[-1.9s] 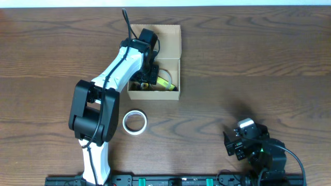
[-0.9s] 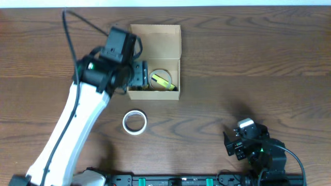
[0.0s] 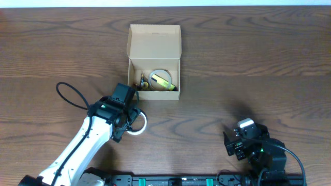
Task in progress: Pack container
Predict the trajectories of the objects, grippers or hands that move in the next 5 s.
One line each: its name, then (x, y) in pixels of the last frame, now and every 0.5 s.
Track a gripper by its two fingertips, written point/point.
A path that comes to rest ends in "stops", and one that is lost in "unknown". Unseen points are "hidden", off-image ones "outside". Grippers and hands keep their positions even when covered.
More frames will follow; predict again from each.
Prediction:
white tape roll: (135, 122) (135, 122) (135, 121) (134, 108) (137, 69) (150, 57) (156, 70) (156, 77) (156, 79) stops
robot's left gripper: (120, 132)/(134, 114) (124, 140)/(133, 125) (130, 136)/(131, 134) (128, 124)/(128, 123) (125, 71)/(125, 71) (140, 62)/(140, 62) (146, 77)/(147, 77) (146, 82)/(147, 82) (144, 83)/(149, 82) (142, 83)/(151, 81) (139, 74)/(154, 71)

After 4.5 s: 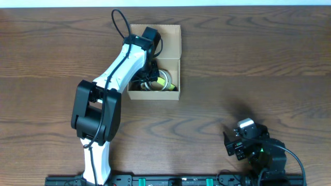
robot's left gripper: (142, 83)/(151, 81) (139, 74)/(154, 71) (123, 56)/(150, 50) (107, 54)/(138, 46) (106, 62)/(137, 55) (105, 69)/(135, 62) (75, 58)/(96, 45) (77, 37)/(77, 37) (98, 43)/(98, 42) (120, 47)/(120, 47) (134, 48)/(134, 47)
robot's right gripper: (225, 133)/(250, 122) (225, 133)/(250, 122) (225, 133)/(250, 122) (225, 133)/(250, 122) (224, 124)/(250, 114) (221, 112)/(247, 100) (212, 49)/(235, 43) (216, 41)/(216, 41) (204, 48)/(204, 48) (185, 50)/(185, 50) (178, 47)/(178, 47)

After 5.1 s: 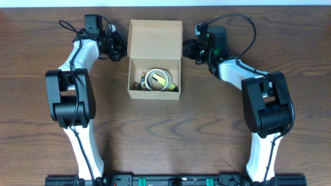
cardboard box with hinged lid: (155, 59) (153, 61) (151, 74) (151, 80) stops
robot's left gripper: (134, 47)/(134, 47) (132, 46)/(132, 46) (131, 54)/(131, 54) (118, 54)/(118, 54) (101, 56)/(101, 56) (93, 56)/(93, 56) (92, 58)/(94, 57) (78, 73)/(105, 63) (71, 118)/(101, 108) (84, 127)/(109, 117) (84, 122)/(109, 113)
robot's right gripper: (176, 44)/(176, 44) (174, 43)/(174, 43) (172, 46)/(172, 46) (159, 62)/(159, 62) (152, 83)/(152, 83) (154, 86)/(154, 86) (152, 86)/(152, 86) (155, 88)/(177, 76) (196, 114)/(220, 96) (215, 136)/(240, 120) (217, 135)/(242, 120)

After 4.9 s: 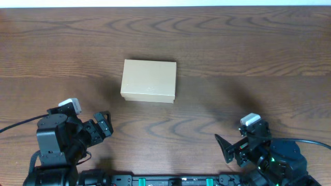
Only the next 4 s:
robot's left gripper: (84, 122)/(109, 113) (72, 125)/(98, 114) (80, 128)/(105, 122) (82, 130)/(108, 127) stops
robot's right gripper: (216, 135)/(242, 120) (217, 135)/(242, 120) (217, 135)/(242, 120) (217, 135)/(242, 120) (217, 135)/(242, 120) (225, 132)/(253, 123) (224, 132)/(249, 128) stops

